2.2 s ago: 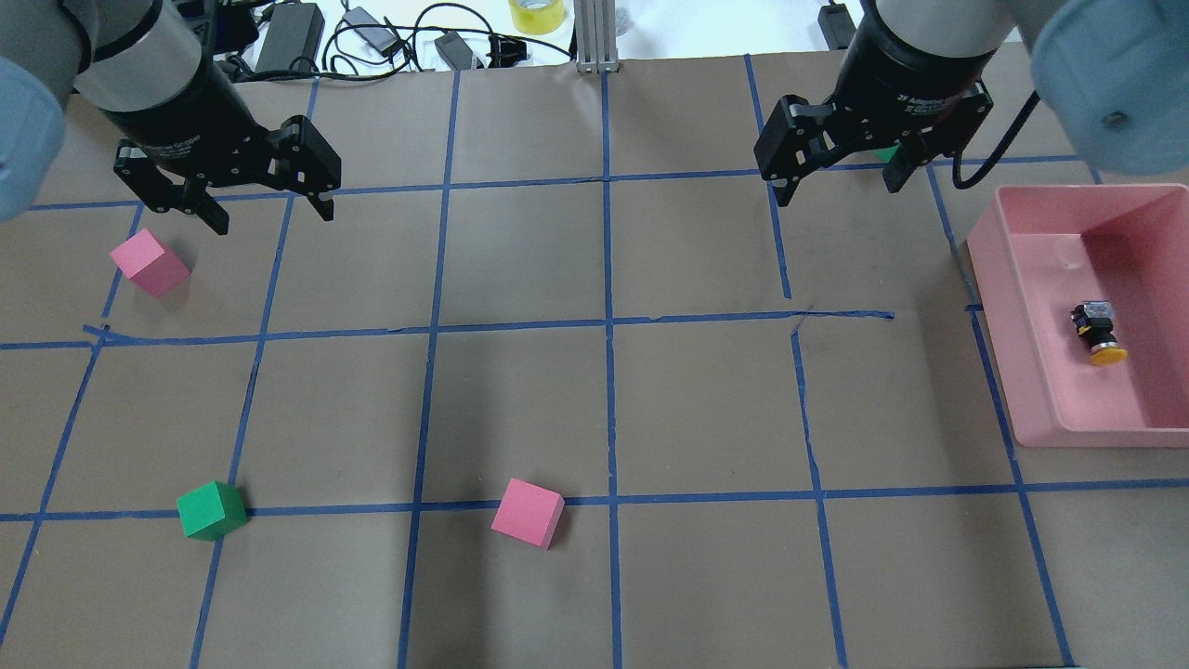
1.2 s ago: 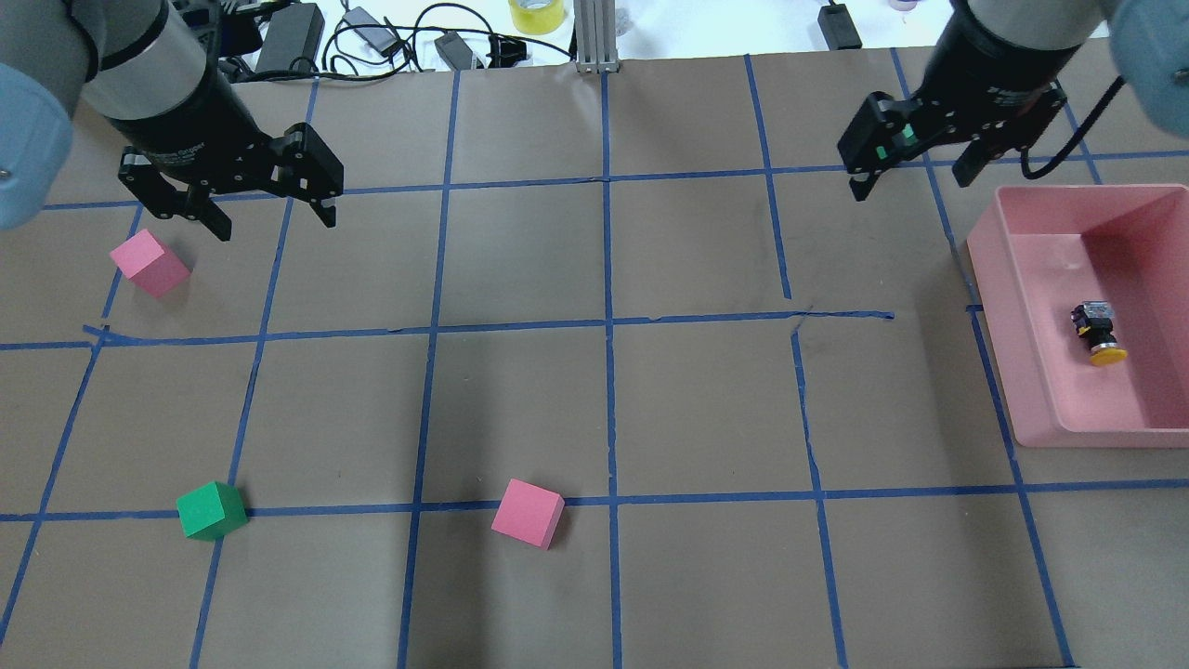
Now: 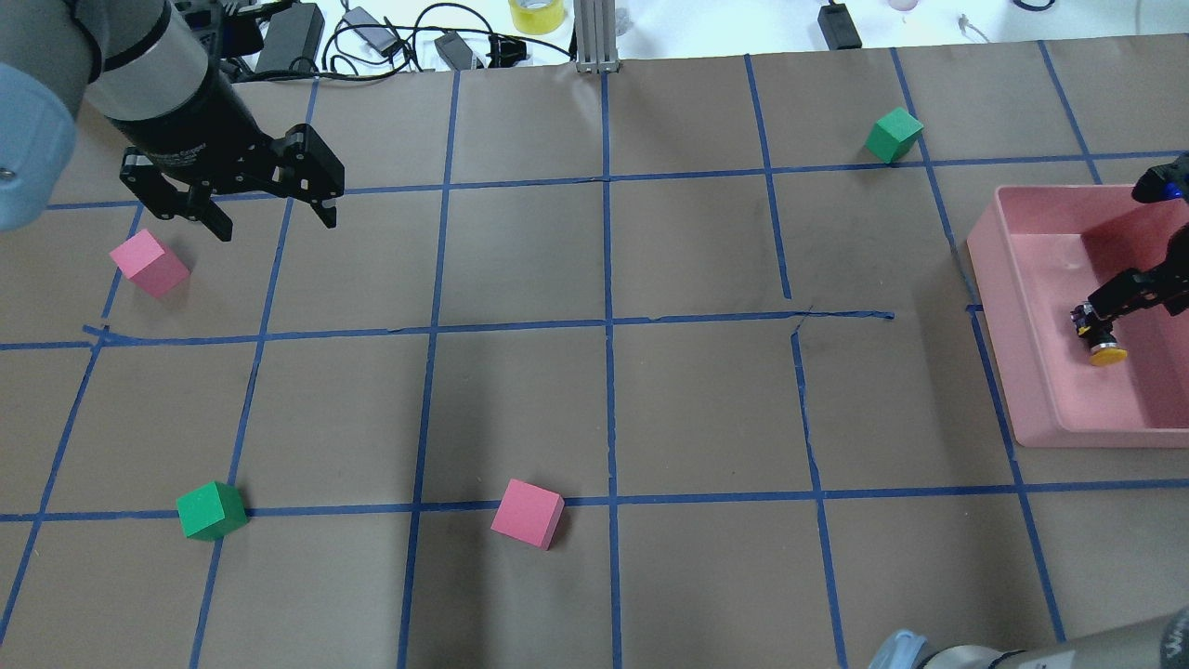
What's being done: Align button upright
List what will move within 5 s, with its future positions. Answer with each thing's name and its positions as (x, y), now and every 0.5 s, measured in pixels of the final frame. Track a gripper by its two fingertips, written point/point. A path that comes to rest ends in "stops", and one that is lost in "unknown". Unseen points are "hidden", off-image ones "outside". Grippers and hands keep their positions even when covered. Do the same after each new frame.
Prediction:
robot's right gripper: (1096, 322)/(1168, 309) (1086, 336)/(1157, 323) (1079, 338)/(1148, 327) (1071, 329)/(1141, 319) (1058, 323)/(1127, 317) stops

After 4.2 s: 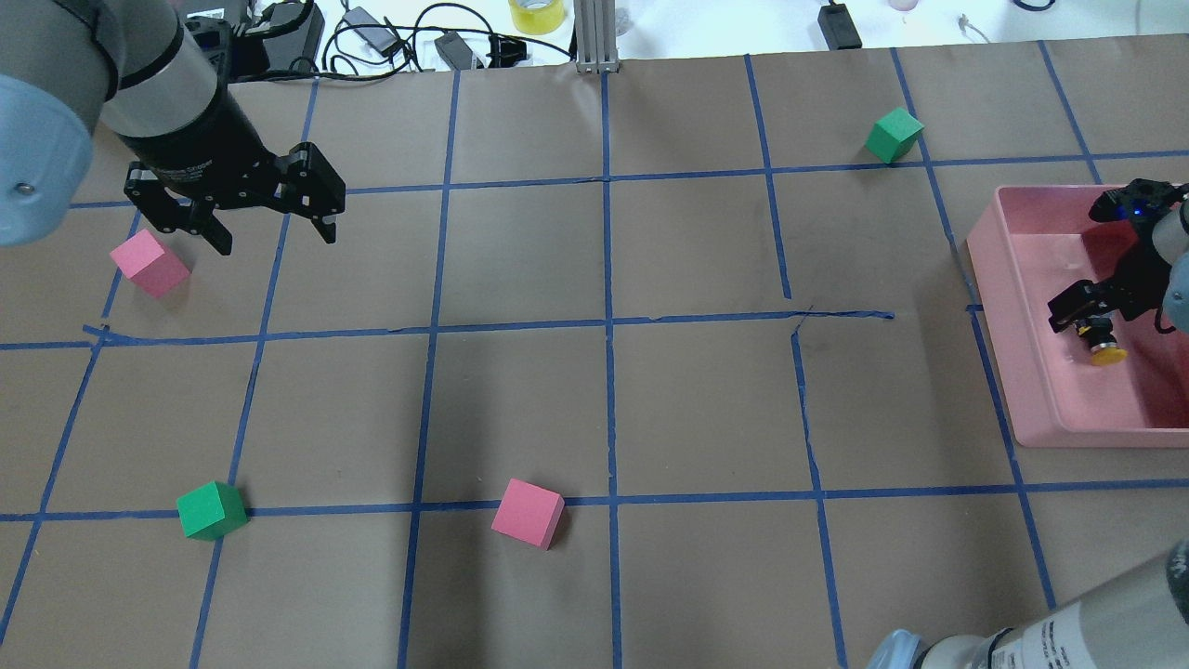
black push button with yellow cap: (1098, 333) (1098, 333) (1098, 333) (1098, 333) (1094, 336) (1090, 339) (1090, 339) (1109, 330) (1130, 272) (1065, 216) (909, 220)
robot's right gripper: (1058, 324)/(1125, 314) (1060, 324)/(1127, 314) (1057, 323)/(1124, 313) (1049, 316)/(1114, 307) (1047, 314)/(1109, 305) (1053, 316)/(1092, 310) (1061, 314)/(1089, 310) (1068, 311)/(1097, 306) (1115, 249)/(1147, 243) (1012, 179)/(1045, 171) (773, 194)/(806, 191)

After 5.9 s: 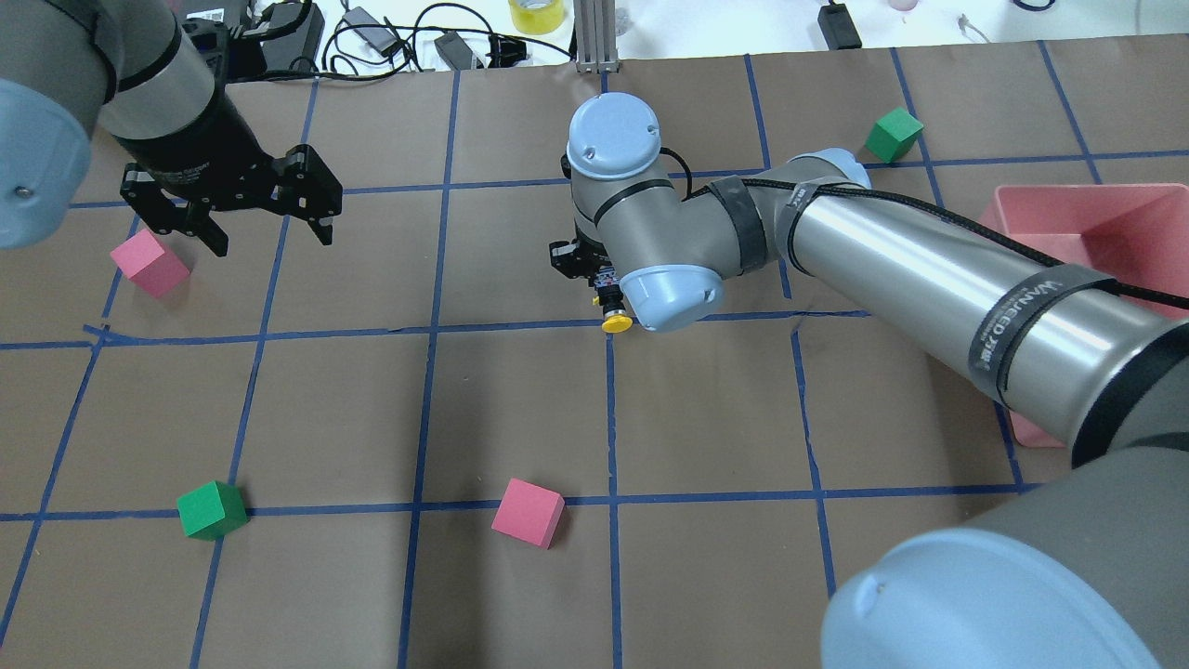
black push button with yellow cap: (611, 303) (608, 318) (606, 325) stops
robot's left gripper: (228, 249)/(325, 238) (228, 249)/(325, 238) (229, 250)/(325, 239) (229, 250)/(325, 239) (228, 249)/(325, 238) (231, 252)/(327, 241) (314, 246)/(402, 237) (441, 277)/(520, 268) (524, 307)/(596, 295) (558, 329)/(626, 319) (567, 341)/(631, 332)
robot's right gripper: (593, 278)/(621, 275) (591, 295)/(619, 293) (589, 301)/(617, 299) (585, 301)/(619, 300) (572, 270)/(639, 265) (665, 228)/(745, 220) (794, 184)/(899, 177) (815, 174)/(925, 166) stops

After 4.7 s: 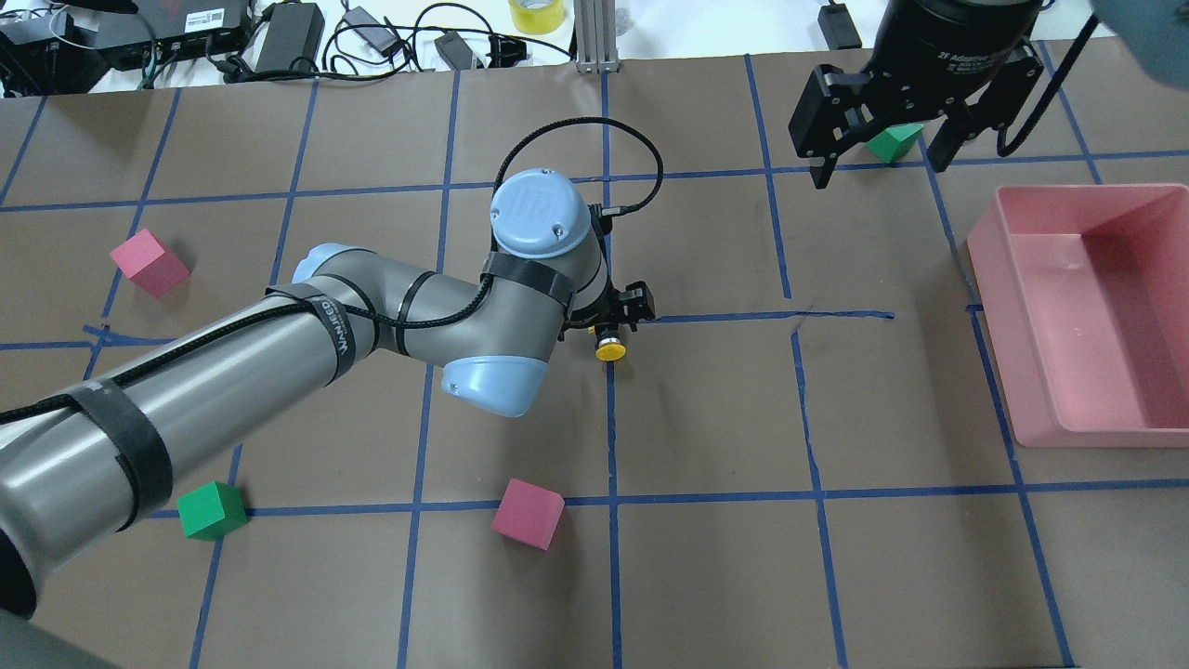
black push button with yellow cap: (607, 331) (607, 331) (607, 330) (606, 325) (619, 337) (620, 321) (609, 284) (607, 286) (610, 302) (614, 315) (615, 323)
robot's left gripper: (563, 333)/(629, 324) (567, 344)/(631, 335) (583, 350)/(632, 343) (596, 344)/(622, 340) (608, 354)/(634, 344) (637, 344)/(653, 326) (610, 293)/(618, 269) (611, 291)/(615, 266) (616, 320)/(620, 296) (620, 329)/(624, 305) (622, 334)/(625, 311)

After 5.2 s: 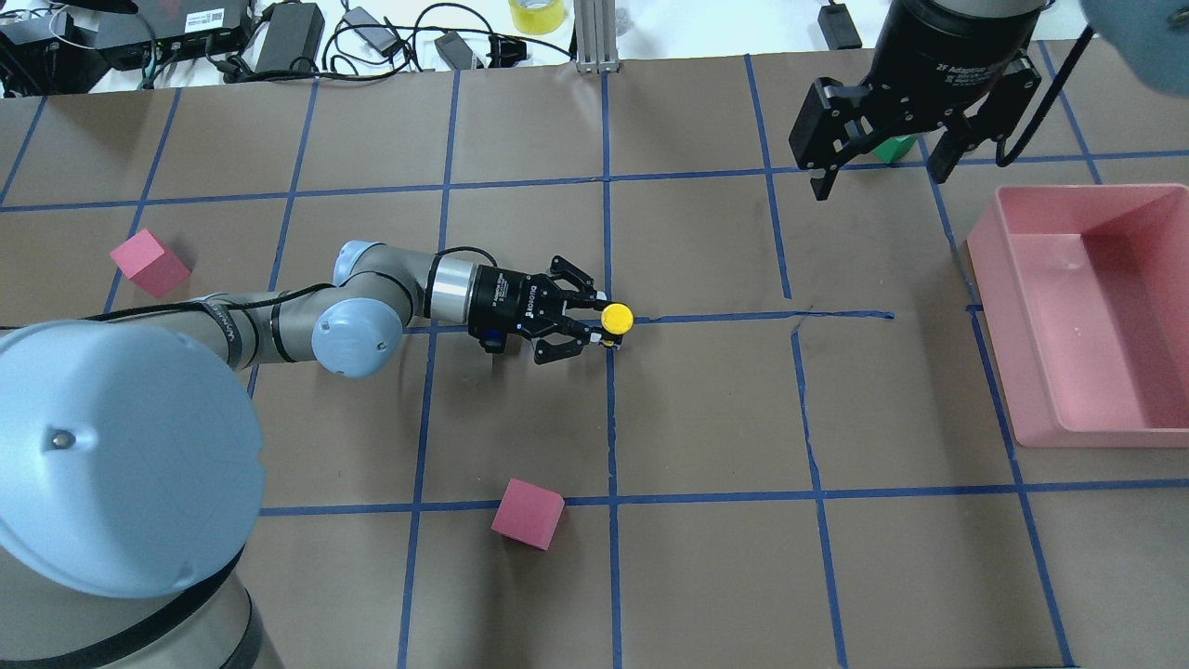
robot's left gripper: (622, 335)/(625, 312) (621, 337)/(624, 315) (621, 339)/(624, 317) (619, 341)/(623, 313) (609, 348)/(615, 303) (588, 346)/(597, 293) (544, 311)/(562, 249) (454, 242)/(491, 179) (284, 182)/(360, 156) (188, 129)/(285, 119) (202, 161)/(300, 149)
robot's right gripper: (820, 191)/(928, 177) (820, 191)/(928, 177) (820, 192)/(928, 178) (820, 191)/(928, 177) (820, 191)/(928, 177) (820, 191)/(928, 177) (820, 191)/(928, 177) (819, 191)/(927, 177) (814, 173)/(921, 160) (808, 144)/(914, 131) (806, 136)/(911, 124)

